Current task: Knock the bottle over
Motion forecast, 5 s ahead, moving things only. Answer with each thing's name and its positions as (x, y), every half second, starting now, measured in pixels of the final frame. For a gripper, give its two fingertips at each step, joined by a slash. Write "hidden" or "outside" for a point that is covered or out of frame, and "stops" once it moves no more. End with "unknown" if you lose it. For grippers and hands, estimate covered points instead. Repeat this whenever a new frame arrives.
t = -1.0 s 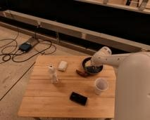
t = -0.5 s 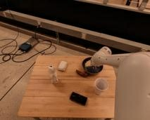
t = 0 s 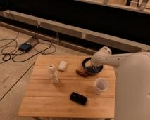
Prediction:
robot's right gripper: (87, 67)/(100, 65) (87, 67)/(100, 65) (87, 67)/(100, 65) (87, 67)/(100, 65) (85, 66)/(99, 62) (79, 65)/(93, 60) (72, 67)/(86, 60) (63, 72)/(77, 63) (56, 74)/(69, 63) (51, 74)/(63, 63) (48, 73)/(60, 63)

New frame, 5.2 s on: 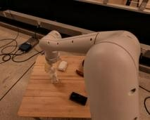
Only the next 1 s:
small white bottle: (53, 74) (55, 74) (56, 73)
robot's right gripper: (48, 73)/(60, 62) (51, 69)/(63, 59) (57, 66)/(69, 57)

